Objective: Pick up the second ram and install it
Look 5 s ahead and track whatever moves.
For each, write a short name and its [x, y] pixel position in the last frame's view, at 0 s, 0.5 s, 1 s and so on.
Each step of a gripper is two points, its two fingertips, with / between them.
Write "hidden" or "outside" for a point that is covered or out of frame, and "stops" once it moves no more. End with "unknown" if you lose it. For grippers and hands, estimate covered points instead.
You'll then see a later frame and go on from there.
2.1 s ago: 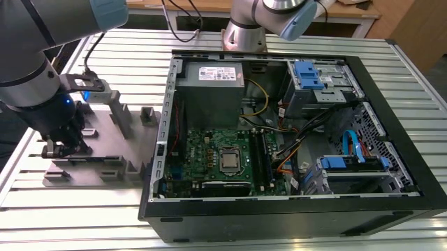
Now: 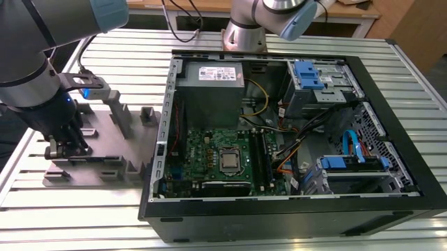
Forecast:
gripper: [82, 149]/[81, 154] [83, 150]/[82, 156] [84, 151]/[82, 157] [84, 156]/[82, 162] [85, 156]/[83, 162] stops

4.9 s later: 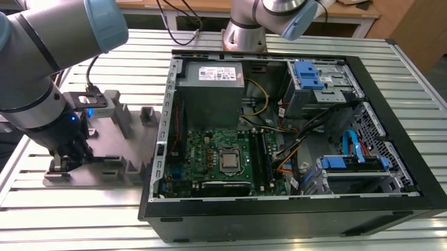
RAM stick: [87, 161] [86, 161] [86, 160] [86, 160] [85, 160] [83, 158] [81, 155] [79, 153] [77, 151] [76, 149] [75, 148]
gripper: [87, 157]/[86, 163] [87, 159]/[86, 161] [87, 159]/[86, 161] [87, 159]/[86, 161] [87, 159]/[86, 161] [85, 157]/[84, 159] [83, 154]/[82, 156] [81, 152]/[80, 154] [79, 150]/[79, 152] [78, 149]/[78, 151] [77, 147]/[76, 149]

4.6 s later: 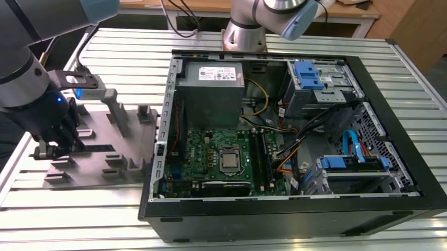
RAM stick: [76, 149] [75, 148] [74, 147] [73, 145] [72, 144] [71, 143] [70, 142] [68, 139] [66, 137] [64, 135] [62, 134]
gripper: [78, 148]/[77, 150] [77, 147]/[76, 149] [75, 145]/[75, 147] [74, 144]/[74, 146] [73, 143]/[73, 145] [73, 143]/[72, 144] [72, 142]/[72, 144] [70, 139]/[70, 141] [68, 136]/[67, 138] [66, 134]/[65, 136] [65, 133]/[64, 135]

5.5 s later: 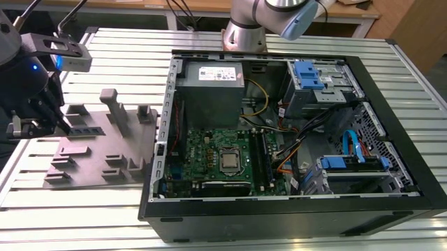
RAM stick: [61, 132] [60, 131] [59, 130] [57, 128] [55, 126] [53, 123] [50, 120] [48, 117] [46, 114] [43, 111] [40, 107]
gripper: [64, 131]/[63, 133] [63, 130]/[62, 132] [61, 128]/[61, 130] [60, 127]/[59, 129] [58, 125]/[58, 127] [56, 122]/[55, 124] [53, 118]/[52, 121] [51, 116]/[50, 118] [49, 113]/[48, 115] [46, 109]/[45, 111] [42, 105]/[41, 107]

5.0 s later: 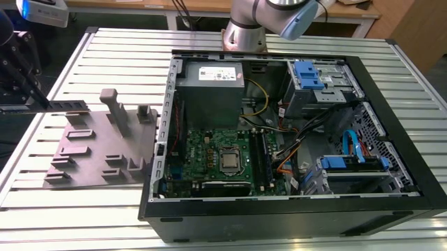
RAM stick: [40, 107] [36, 103] [32, 98] [30, 96] [31, 95] [37, 95] [48, 95] [60, 95] [72, 95] [84, 95] [96, 95]
gripper: [42, 105]/[41, 107] [39, 102]/[38, 104] [35, 96]/[34, 98] [32, 93]/[31, 95] [32, 92]/[31, 95] [37, 93]/[36, 95] [50, 93]/[49, 95] [64, 93]/[63, 95] [75, 93]/[74, 95] [86, 93]/[85, 95] [96, 93]/[96, 96]

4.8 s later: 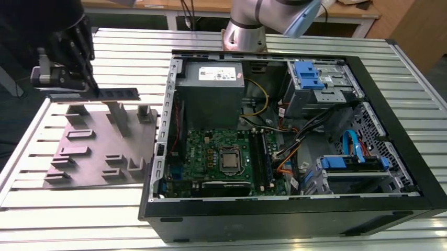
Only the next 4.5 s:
RAM stick: [92, 95] [102, 95] [112, 95] [122, 95] [132, 95] [143, 96] [154, 96] [165, 96] [175, 96] [185, 96]
gripper: [92, 93]/[91, 95] [102, 93]/[102, 96] [113, 94]/[112, 96] [124, 94]/[123, 96] [134, 94]/[133, 96] [144, 94]/[144, 96] [155, 94]/[155, 96] [165, 94]/[165, 96] [175, 94]/[175, 96] [184, 94]/[184, 97]

